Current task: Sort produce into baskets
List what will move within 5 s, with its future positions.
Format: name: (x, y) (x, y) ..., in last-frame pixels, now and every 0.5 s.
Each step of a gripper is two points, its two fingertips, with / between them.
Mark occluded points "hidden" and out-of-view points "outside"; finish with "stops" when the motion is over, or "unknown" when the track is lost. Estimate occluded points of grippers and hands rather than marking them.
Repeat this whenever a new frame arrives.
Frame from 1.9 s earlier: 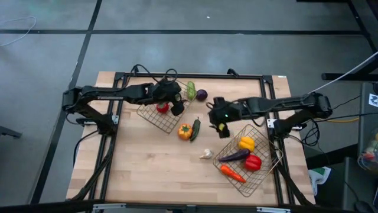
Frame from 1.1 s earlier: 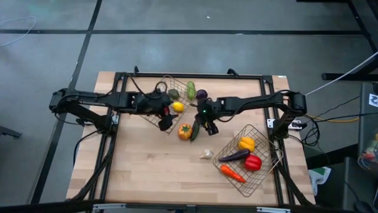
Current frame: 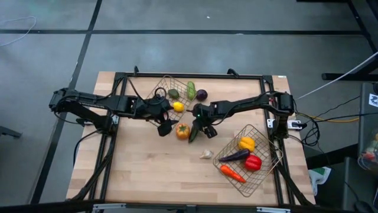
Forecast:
dark green cucumber: (194, 131) (201, 132) (201, 132) (201, 133) (200, 135) (202, 135) (210, 133) (226, 151) (236, 157) stops
robot's right gripper: (201, 130)/(196, 121) (206, 133)/(201, 124) (206, 133)/(201, 124) (204, 131)/(202, 126) (204, 131)/(202, 127) (204, 132)/(202, 128) (213, 131)/(211, 127) (232, 149)/(230, 144) (247, 152)/(245, 148) (247, 151)/(245, 146) (247, 154)/(244, 144)

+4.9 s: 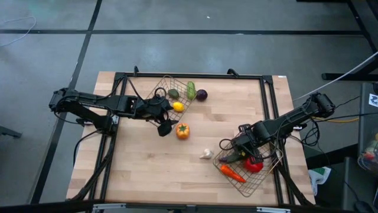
robot's left gripper: (174, 109)/(178, 121) (174, 109)/(178, 121) (174, 109)/(178, 121) (174, 109)/(179, 121) (182, 105)/(187, 120) (192, 109)/(193, 127) (197, 116)/(194, 133) (193, 121)/(189, 137) (193, 121)/(190, 137) (194, 128)/(187, 142) (190, 125)/(182, 139)
robot's right gripper: (247, 153)/(244, 144) (248, 154)/(244, 143) (243, 152)/(239, 140) (240, 150)/(237, 138) (240, 150)/(236, 138) (240, 150)/(236, 138) (239, 149)/(235, 136) stops

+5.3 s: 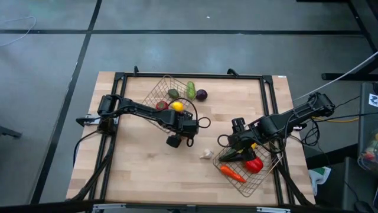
orange tomato: hidden hidden hidden hidden hidden (189, 131) (191, 124) (184, 109) (177, 109) (170, 109) (168, 111)
robot's left gripper: (188, 124)/(181, 137) (187, 124)/(180, 136) (188, 124)/(180, 136) (187, 125)/(181, 136) (190, 125)/(186, 137) (195, 123)/(191, 136) (197, 116)/(193, 130) (182, 99)/(180, 113) (171, 96)/(173, 109) (169, 103)/(171, 115) (168, 107)/(170, 119)

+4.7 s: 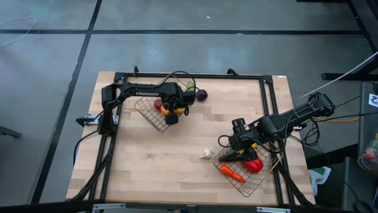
orange tomato: (168, 109) (168, 112) (168, 115) stops
robot's left gripper: (169, 104)/(170, 116) (169, 107)/(169, 120) (169, 107)/(170, 120) (169, 101)/(170, 115) (171, 94)/(171, 108) (158, 101)/(159, 114) (154, 105)/(154, 117) (153, 106)/(153, 118) stops
robot's right gripper: (237, 149)/(233, 137) (237, 149)/(233, 137) (237, 149)/(233, 137) (237, 149)/(233, 137) (232, 143)/(230, 130) (225, 125)/(225, 114) (217, 103)/(221, 93) (210, 96)/(212, 86) (200, 96)/(201, 86) (201, 98)/(202, 88) (202, 99)/(202, 89)

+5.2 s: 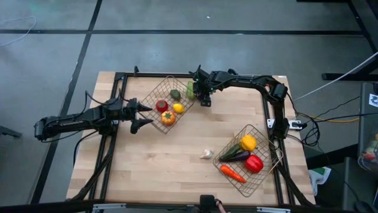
round purple onion: (201, 95) (201, 95) (201, 95) (201, 95) (201, 95) (201, 95) (201, 95) (203, 96) (206, 97) (210, 98) hidden
robot's left gripper: (152, 111)/(153, 121) (152, 110)/(151, 123) (147, 110)/(145, 124) (149, 109)/(148, 122) stops
robot's right gripper: (201, 99)/(202, 89) (202, 99)/(202, 89) (201, 99)/(202, 89) (201, 98)/(202, 89) (199, 97)/(200, 88) (199, 96)/(200, 86) (201, 99)/(202, 87) (201, 101)/(203, 90) (202, 101)/(204, 93) (208, 102)/(210, 93) (219, 116)/(220, 106)

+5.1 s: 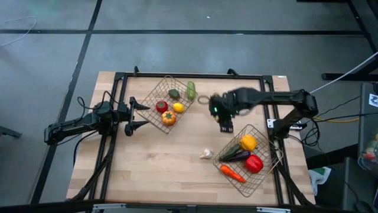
robot's right gripper: (221, 123)/(222, 111) (232, 155)/(231, 142) (239, 174)/(236, 161) (241, 175)/(238, 162) (242, 179)/(238, 166) (244, 184)/(240, 169) (237, 166)/(234, 150) (229, 133)/(230, 117) (208, 97)/(213, 83) (197, 84)/(202, 73) (190, 75)/(199, 71)

